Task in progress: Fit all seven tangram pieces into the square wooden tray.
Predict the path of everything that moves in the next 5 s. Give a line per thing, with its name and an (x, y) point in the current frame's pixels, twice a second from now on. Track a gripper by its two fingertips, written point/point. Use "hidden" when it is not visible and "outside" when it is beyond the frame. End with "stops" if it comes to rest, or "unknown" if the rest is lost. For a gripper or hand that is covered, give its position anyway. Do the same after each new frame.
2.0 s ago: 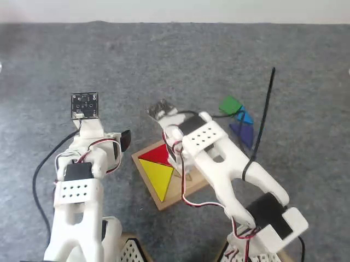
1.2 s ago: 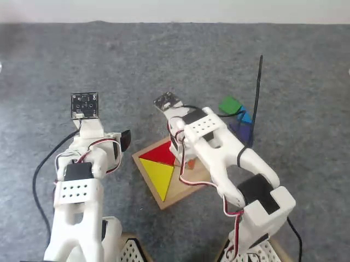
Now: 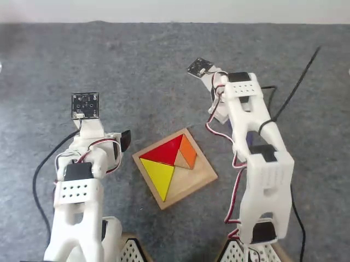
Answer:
right gripper: (227, 115)/(242, 102) (230, 115)/(243, 103) (224, 119)/(236, 107) (205, 129)/(215, 117) (186, 140)/(195, 127) (177, 153)/(185, 139) (178, 167)/(183, 152) (178, 182)/(181, 166) (180, 182)/(184, 166) (182, 177)/(188, 160) (199, 156)/(210, 142)

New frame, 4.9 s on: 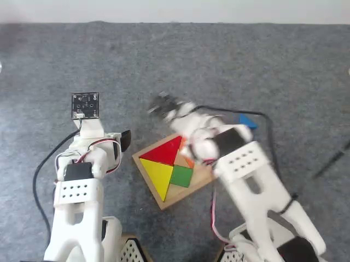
purple triangle piece: hidden (244, 136) (244, 136) (244, 136) hidden hidden hidden hidden hidden (238, 154) (228, 168)
blue triangle piece: (246, 123) (246, 123) (246, 123) (246, 123) hidden hidden hidden hidden hidden hidden (237, 131)
right gripper: (199, 156)/(211, 141) (196, 160)/(206, 148) (193, 157)/(201, 147) (190, 151)/(199, 142) (210, 148)/(221, 136) (236, 147)/(249, 132) (238, 145)/(251, 129) (239, 146)/(250, 132) (238, 146)/(250, 134) (221, 151)/(233, 142) (202, 162)/(213, 155)

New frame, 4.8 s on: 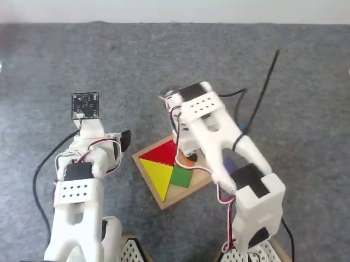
purple triangle piece: (228, 165) (229, 171) (230, 176) (230, 179) (231, 182) (232, 182) (221, 179) (207, 177) (199, 172) stops
right gripper: (196, 160)/(206, 152) (212, 166)/(224, 160) (224, 172)/(239, 167) (224, 175)/(238, 171) (224, 179)/(238, 174) (225, 179)/(238, 175) (214, 176)/(226, 171) (199, 175)/(212, 168) (191, 171)/(204, 165) (187, 171)/(202, 165) (198, 160)/(213, 154)

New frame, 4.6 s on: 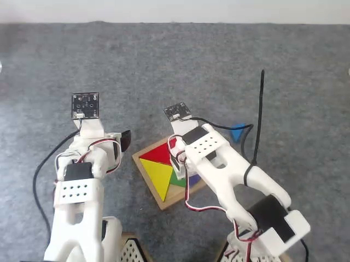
blue triangle piece: (237, 131) (237, 131) (237, 131) (237, 131) (237, 131) (237, 131) (236, 132) (236, 132) (235, 133) (213, 149) (191, 165)
right gripper: (186, 172)/(201, 165) (201, 156)/(216, 151) (215, 141)/(231, 136) (229, 126)/(246, 122) (229, 125)/(249, 124) (230, 125)/(250, 127) (226, 128)/(244, 129) (227, 130)/(243, 130) (227, 132)/(241, 132) (205, 148)/(217, 145) (183, 165)/(194, 159)

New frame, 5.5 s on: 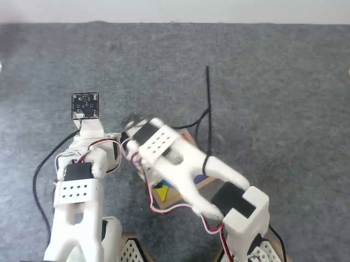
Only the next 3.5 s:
blue triangle piece: (169, 181) (171, 180) (172, 182) (173, 192) stops
left gripper: (95, 130)/(130, 130) (95, 130)/(130, 130) (95, 130)/(130, 130) (95, 130)/(130, 130) (95, 129)/(130, 129) (107, 128)/(139, 130) (123, 130)/(154, 136) (131, 132)/(161, 139)
right gripper: (160, 181)/(171, 173) (162, 178)/(174, 170) (166, 174)/(178, 167) (173, 168)/(188, 162) (201, 159)/(216, 153) (227, 161)/(242, 157) (238, 163)/(253, 162) (243, 162)/(257, 162)

